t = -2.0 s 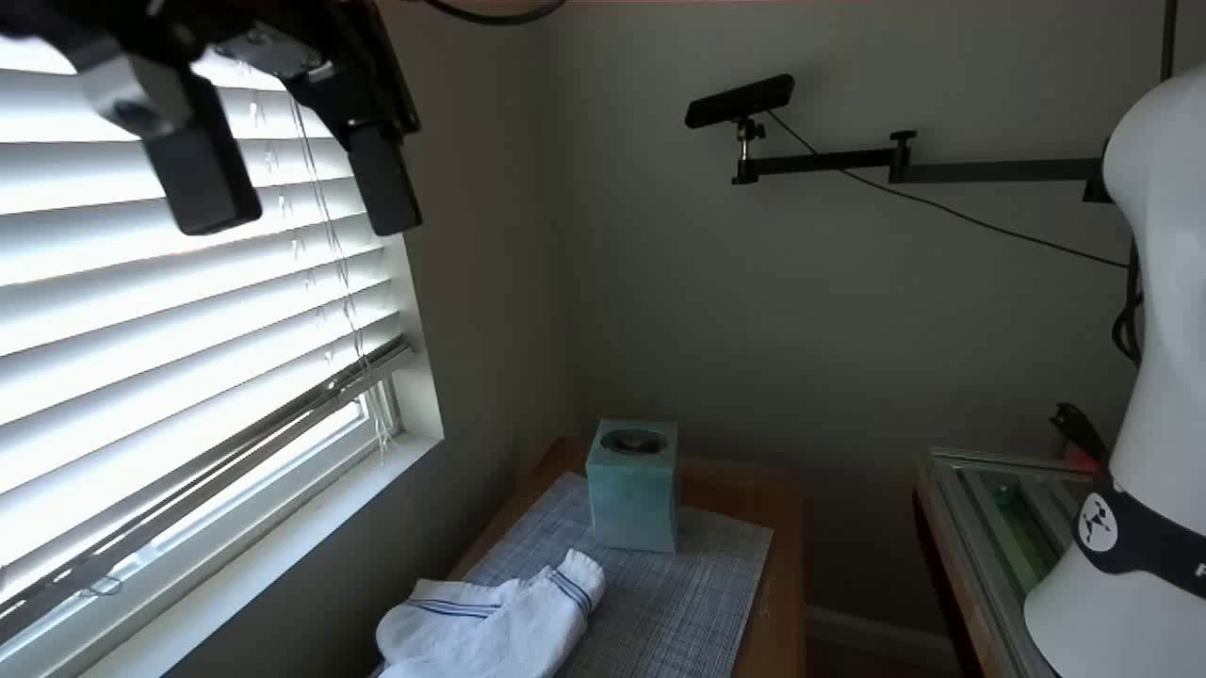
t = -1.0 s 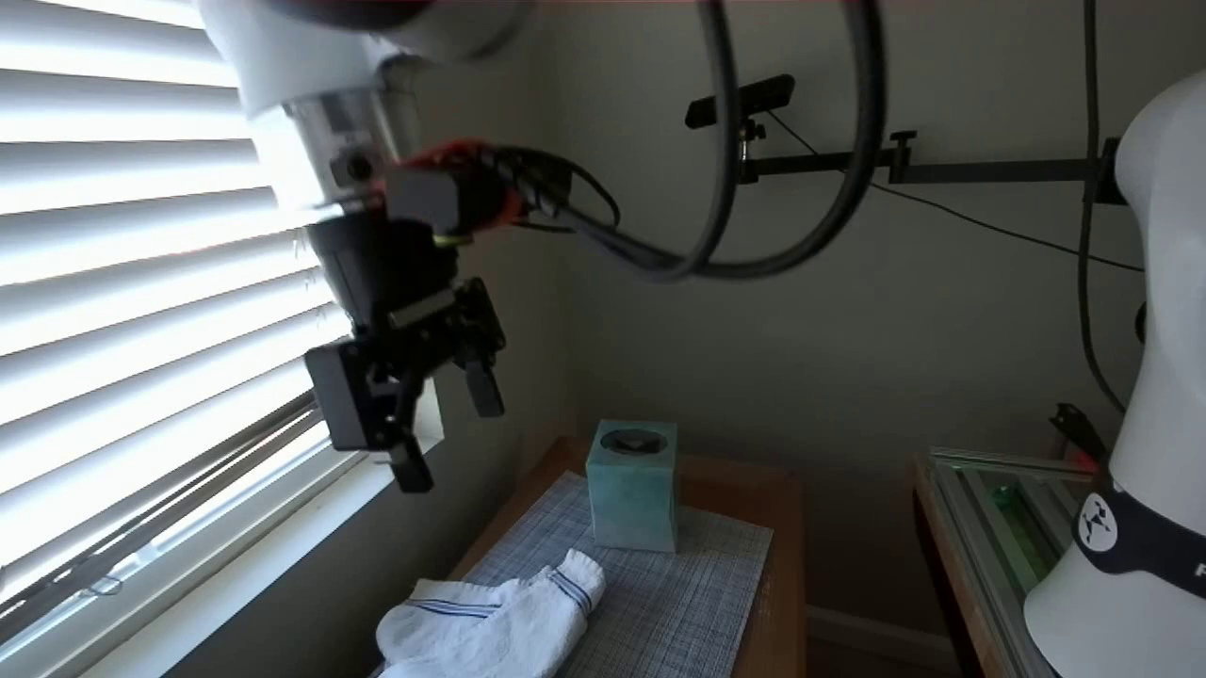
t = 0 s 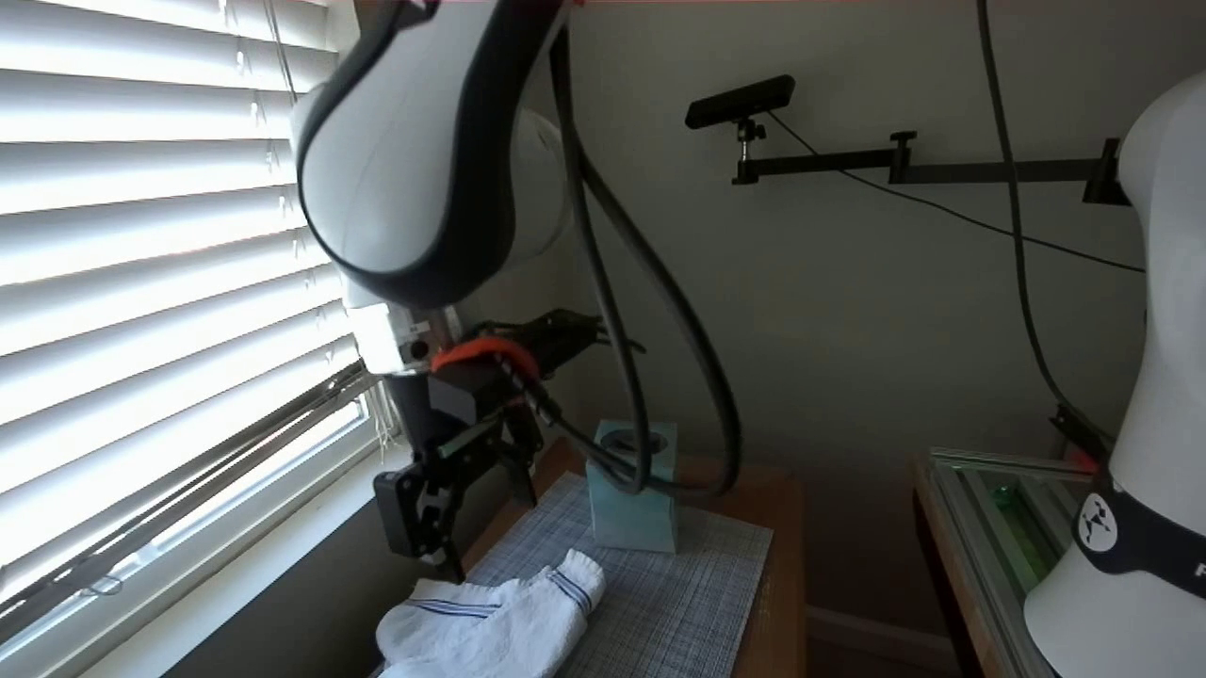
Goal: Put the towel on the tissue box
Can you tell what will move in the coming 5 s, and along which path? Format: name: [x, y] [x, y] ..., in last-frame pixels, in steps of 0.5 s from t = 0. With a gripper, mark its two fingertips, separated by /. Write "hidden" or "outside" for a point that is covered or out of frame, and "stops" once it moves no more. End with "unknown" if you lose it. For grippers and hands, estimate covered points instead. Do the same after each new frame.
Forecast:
white towel with blue stripes: [490, 631] [490, 631] [490, 631] [490, 631] [490, 631] [491, 632] [492, 634] [484, 626] [473, 606] [497, 506] [543, 360]
gripper: [525, 505]/[459, 573] [547, 567]/[479, 631] [529, 598]/[456, 666] [481, 626]/outside [454, 642]/outside [461, 639]/outside [449, 661]/outside [428, 656]/[418, 665] [443, 575]/[434, 581] [465, 450]/[456, 454] [515, 308]/[506, 309]

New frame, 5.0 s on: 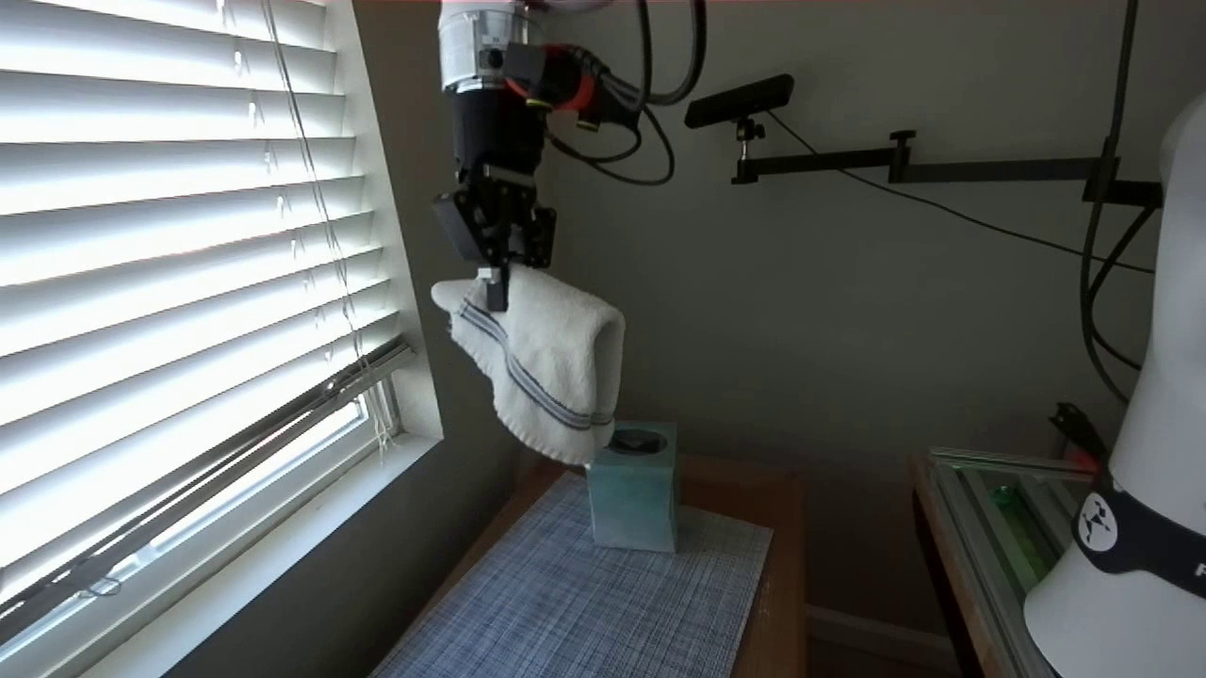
white towel with blue stripes: [543, 360] [600, 338] [638, 374] [649, 369] [671, 351] [699, 392] [681, 442] [656, 450] [653, 437] [652, 423] [645, 399]
teal tissue box: [633, 486] [633, 486] [633, 486] [633, 486] [633, 486] [634, 486] [634, 486] [623, 484] [615, 480] [608, 475] [607, 475]
gripper: [515, 308]/[506, 309] [576, 292]/[569, 294] [618, 335]/[610, 336] [632, 325]/[625, 326] [653, 304]/[646, 307] [681, 347]/[675, 351] [656, 399]/[650, 404] [641, 401]/[634, 404] [627, 385]/[619, 387] [635, 376]/[627, 379] [636, 338]/[628, 341]

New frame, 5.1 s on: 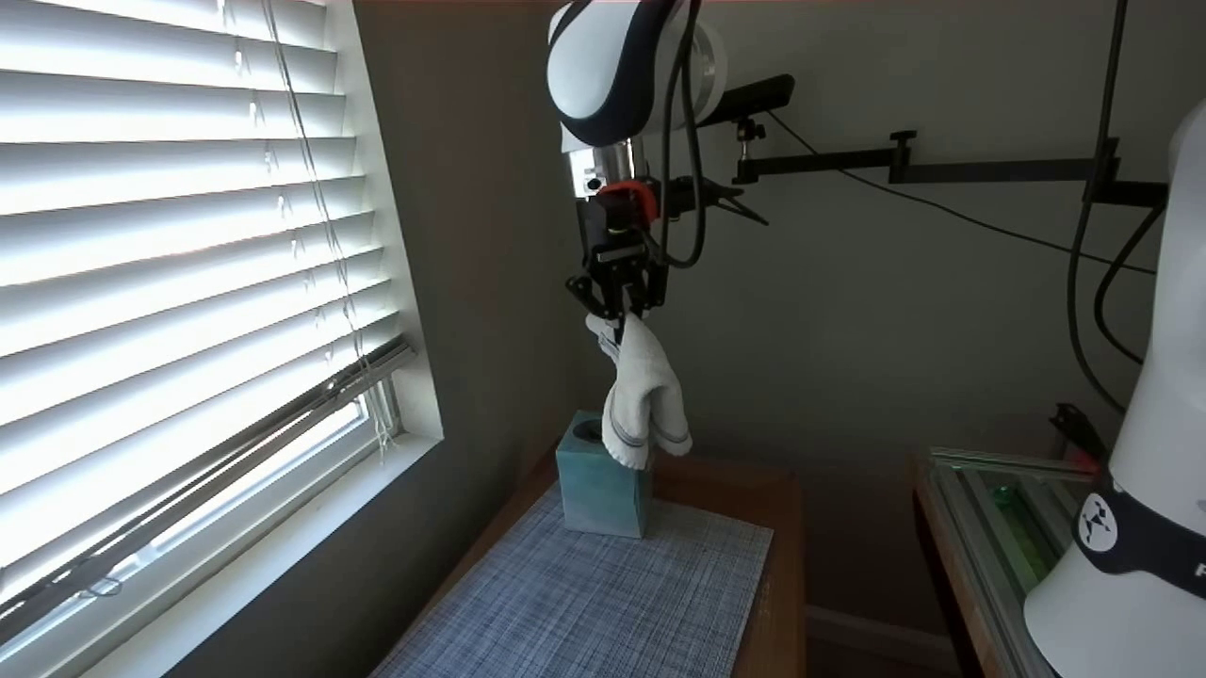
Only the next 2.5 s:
white towel with blue stripes: [643, 392] [627, 434] [622, 457] [621, 454] [631, 453] [631, 452]
gripper: [633, 339]/[625, 342] [599, 398]/[591, 401] [587, 436]/[579, 438] [589, 441]/[560, 442] [603, 418]/[542, 416] [579, 366]/[515, 353]

